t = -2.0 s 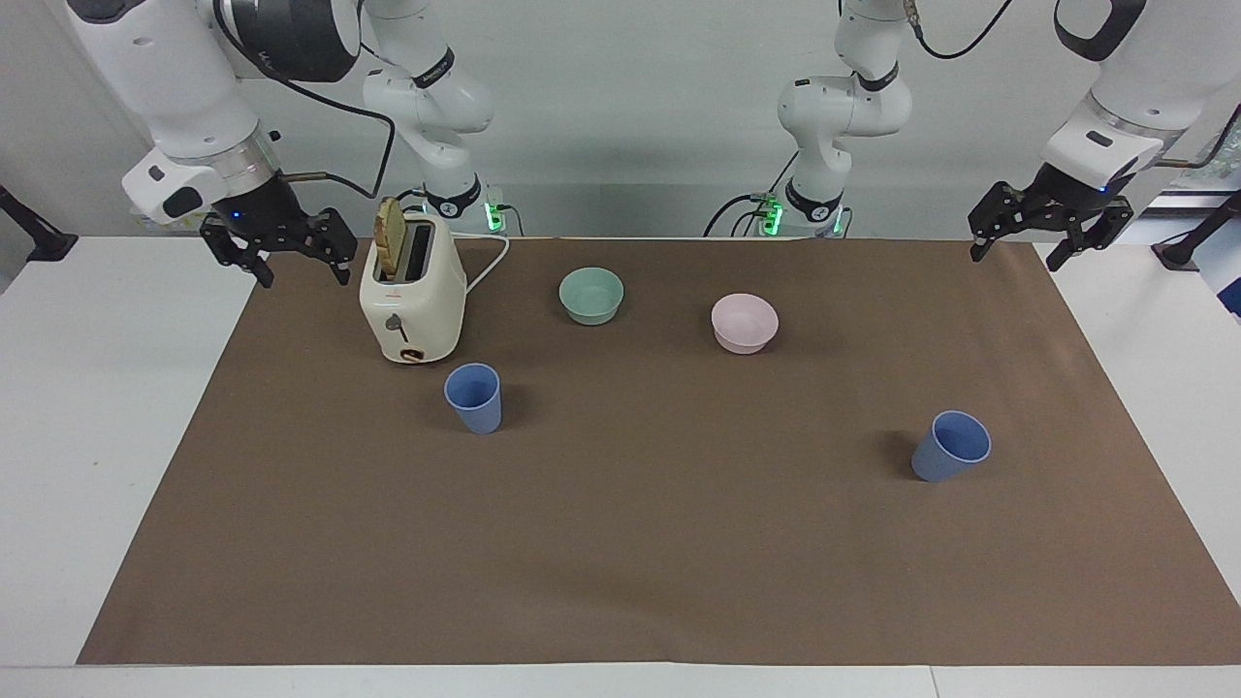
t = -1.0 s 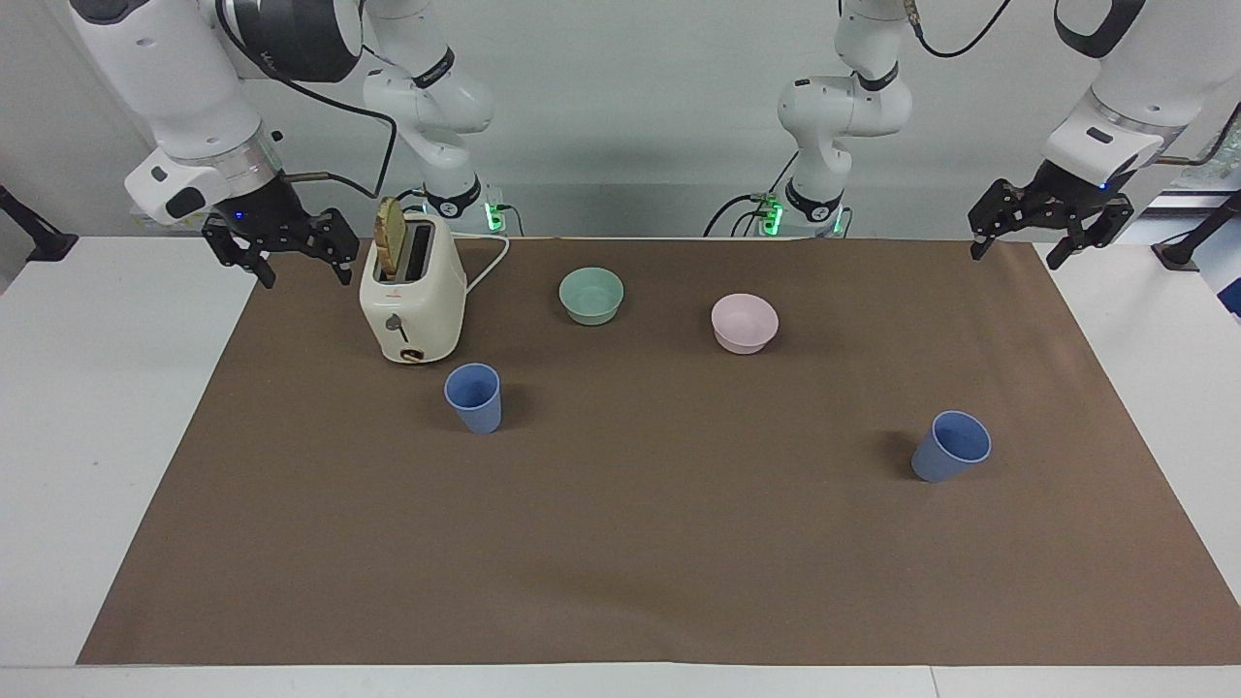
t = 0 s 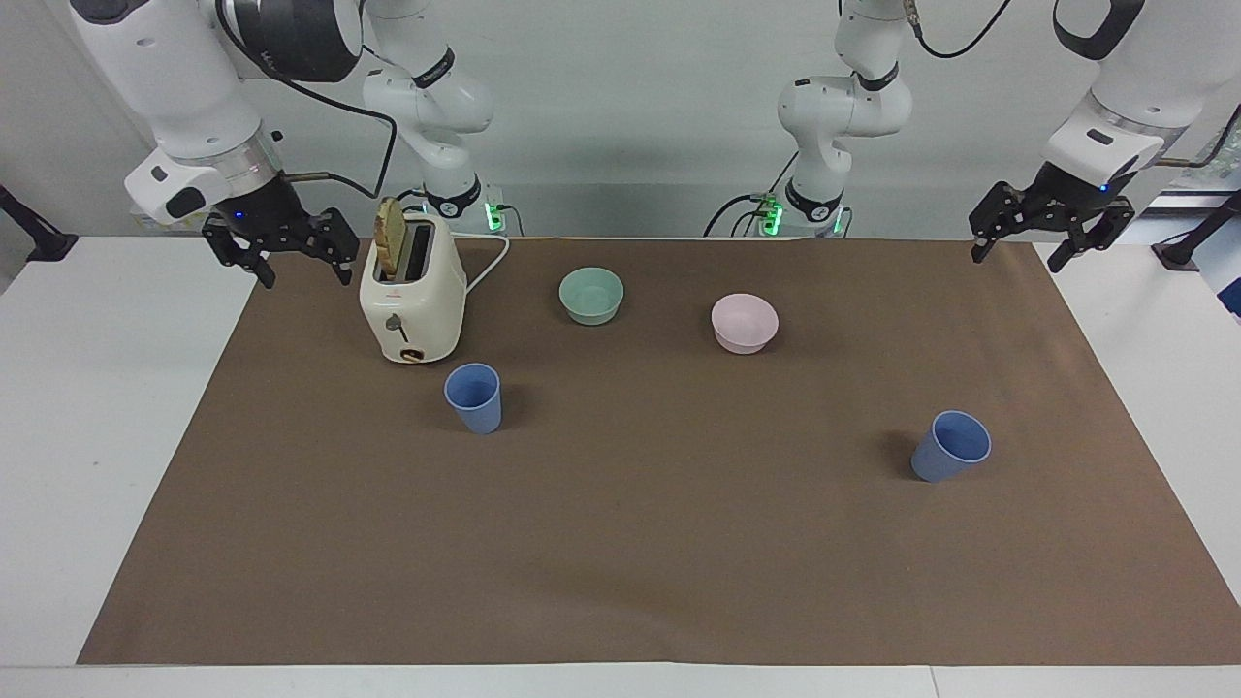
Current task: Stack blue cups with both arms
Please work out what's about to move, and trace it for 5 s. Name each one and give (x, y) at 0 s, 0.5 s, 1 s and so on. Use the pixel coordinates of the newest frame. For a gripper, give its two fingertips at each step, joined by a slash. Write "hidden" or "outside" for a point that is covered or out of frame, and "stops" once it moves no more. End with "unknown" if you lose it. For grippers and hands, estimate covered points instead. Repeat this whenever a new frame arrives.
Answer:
blue cup: (952, 446) (952, 446) (952, 446) (952, 446) (952, 446) (948, 446) (923, 441) (818, 428) (742, 419) (716, 427) (717, 427)
right gripper: (975, 262)/(1053, 271) (983, 302)/(1054, 310) (971, 369)/(1037, 374) (964, 416)/(1021, 418) (967, 434)/(1012, 439) (973, 445)/(990, 449) (949, 438)/(959, 441) (843, 430)/(849, 434) (765, 419)/(771, 423) (739, 426)/(747, 430) (739, 410)/(788, 419)

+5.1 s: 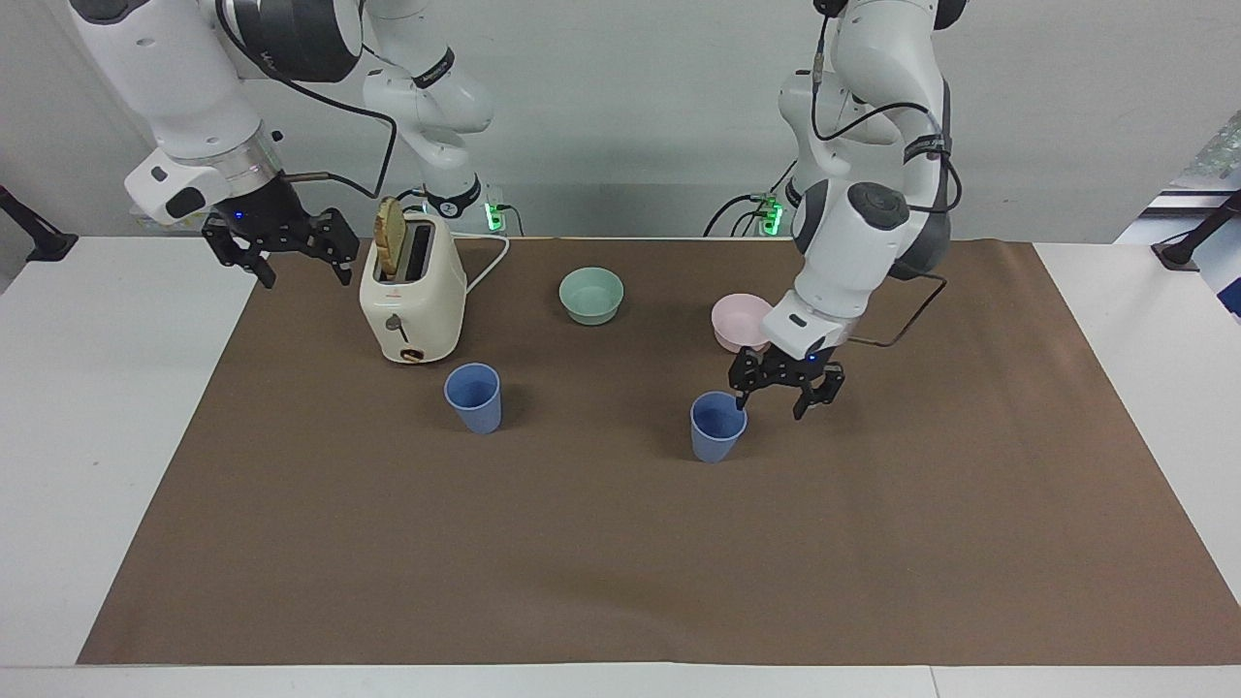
blue cup: (475, 397) (475, 397) (475, 397) (475, 397) (475, 397) (465, 394) (482, 376) (586, 368) (672, 345) (715, 369) (722, 379)
left gripper: (270, 287)/(347, 283) (286, 299)/(364, 295) (345, 357)/(415, 351) (407, 396)/(465, 388) (433, 405)/(464, 399) (438, 399)/(448, 397) (451, 383)/(459, 377) (553, 371)/(562, 366) (639, 347)/(649, 341) (684, 371)/(694, 365) (691, 379)/(701, 373)
right gripper: (739, 407)/(797, 417) (879, 361)/(945, 369) (982, 315)/(1059, 324) (994, 283)/(1075, 292) stops

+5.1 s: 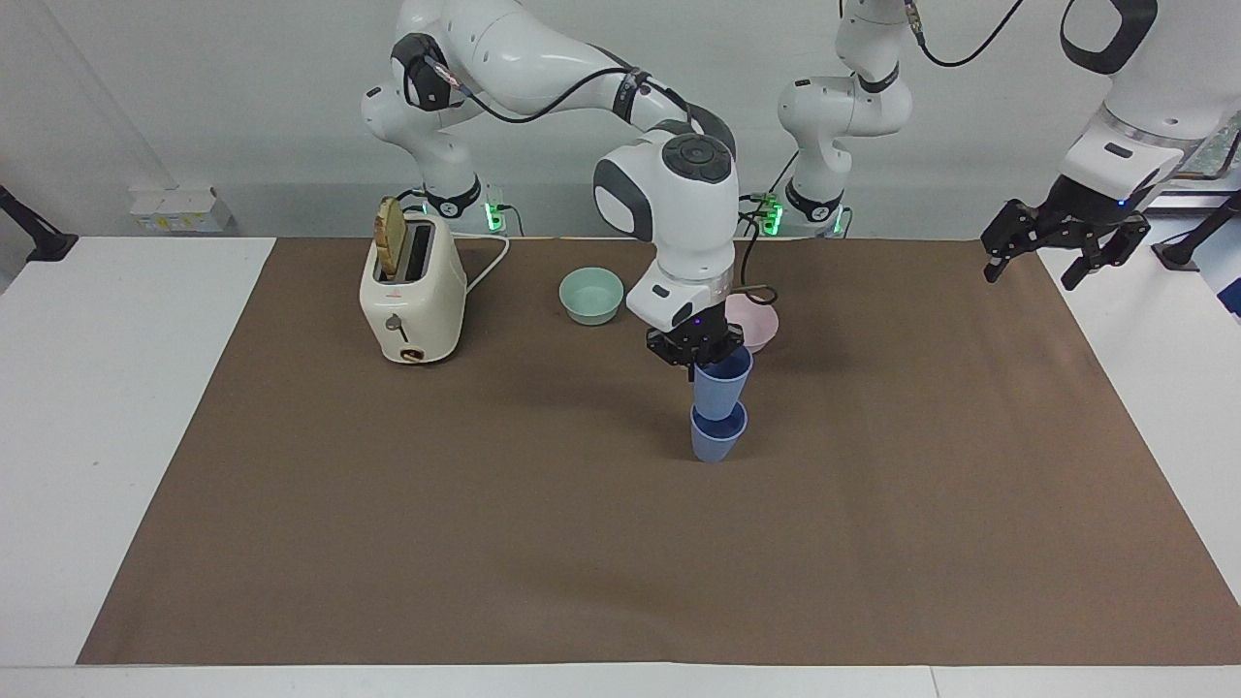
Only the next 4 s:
blue cup: (721, 380) (719, 382) (720, 384) (722, 394) (723, 396) (717, 417) stops
left gripper: (690, 380)/(700, 374) (686, 382)/(696, 376) (686, 383)/(696, 377) (689, 394)/(699, 387) (689, 390)/(705, 385) (663, 386)/(707, 386) (598, 372)/(670, 376) (421, 311)/(502, 314) (295, 292)/(378, 295)

